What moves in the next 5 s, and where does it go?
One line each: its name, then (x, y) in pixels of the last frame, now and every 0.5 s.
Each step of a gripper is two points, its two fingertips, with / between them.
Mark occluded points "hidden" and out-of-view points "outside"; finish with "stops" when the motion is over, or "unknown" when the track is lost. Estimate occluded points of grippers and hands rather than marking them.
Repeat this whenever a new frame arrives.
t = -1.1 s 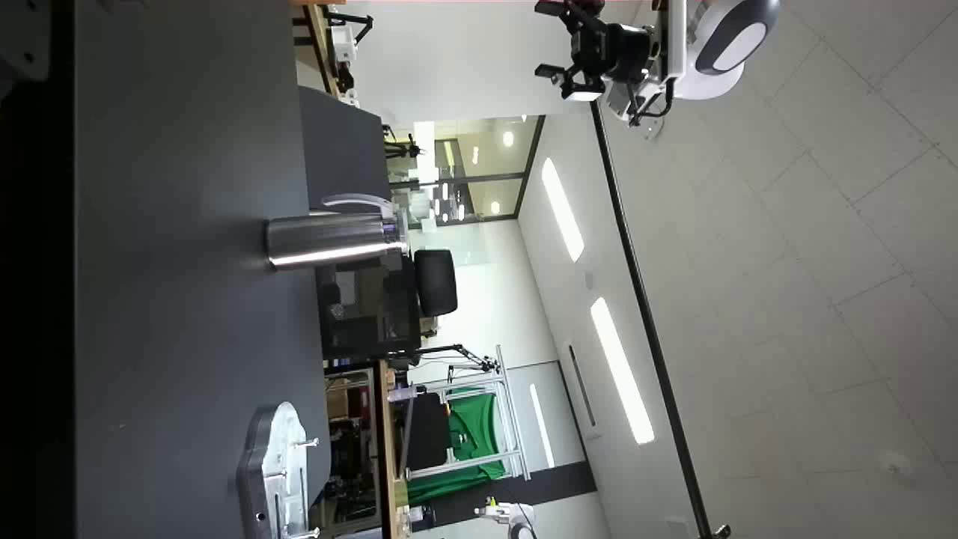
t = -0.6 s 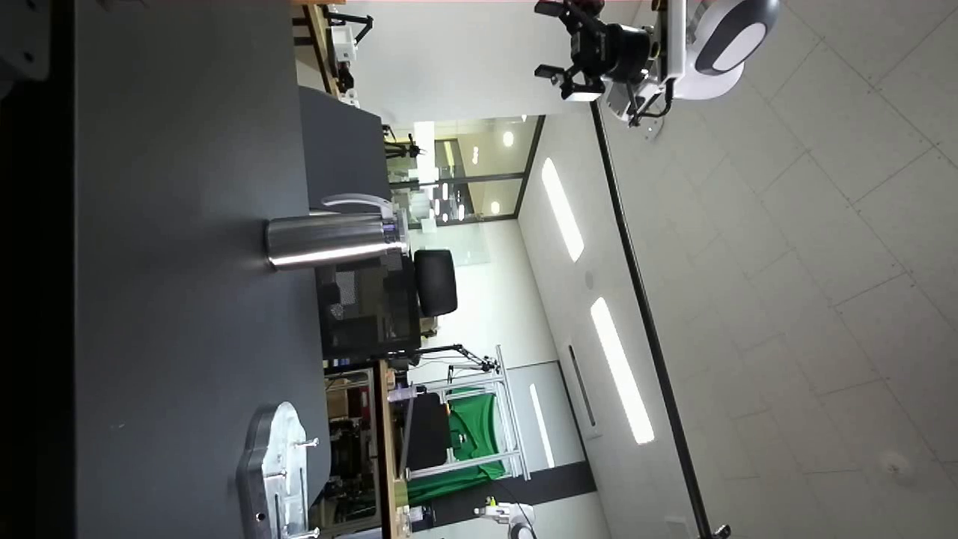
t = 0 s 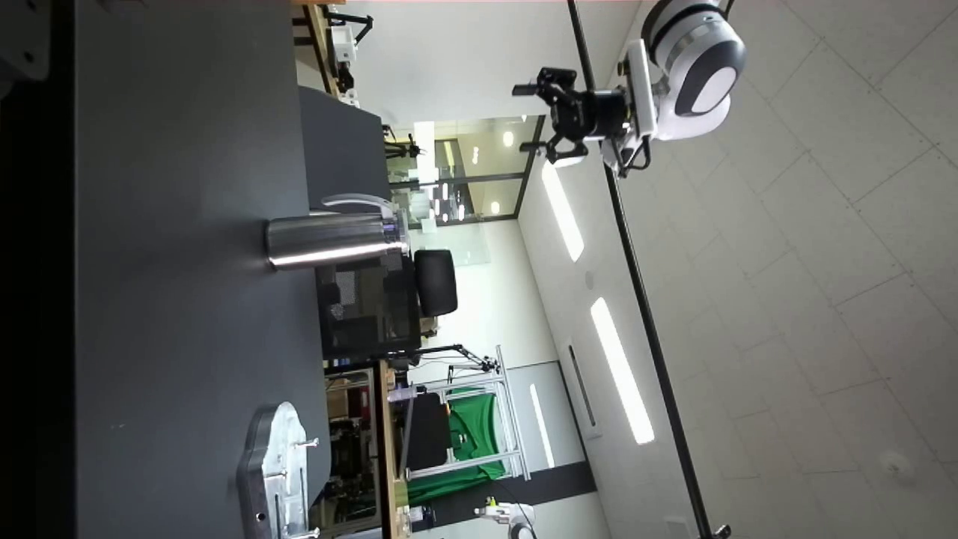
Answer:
black two-finger gripper: (512, 91)/(519, 147) (473, 206)/(479, 236) (457, 240)/(459, 248) (438, 234)/(438, 239) (429, 232)/(429, 237) (420, 233)/(420, 238) (411, 232)/(411, 237) (409, 232)/(409, 237) (410, 232)/(410, 237) (410, 233)/(410, 237) (409, 241)/(409, 246)

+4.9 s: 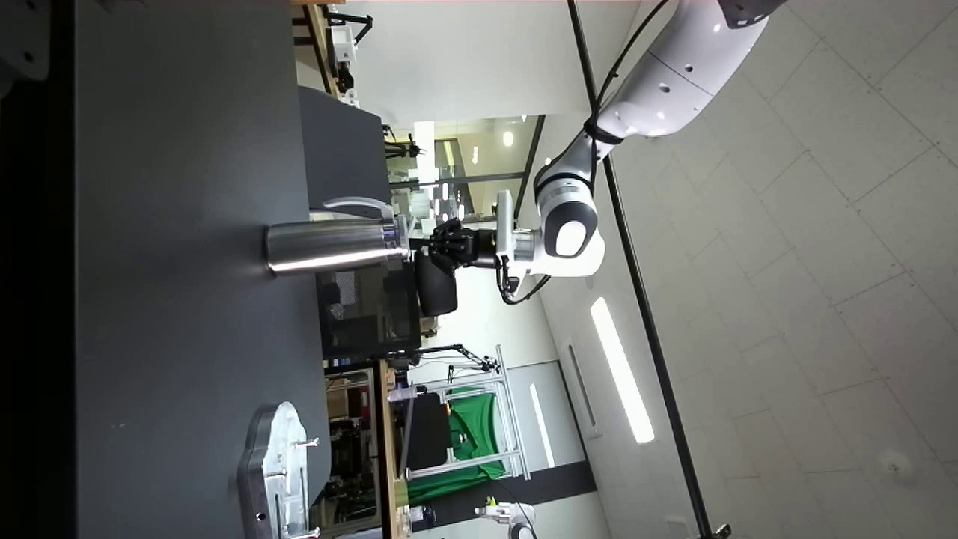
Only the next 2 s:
black two-finger gripper: (409, 241)/(409, 246) (410, 242)/(410, 247) (425, 235)/(425, 240) (457, 208)/(459, 223) (463, 192)/(469, 222)

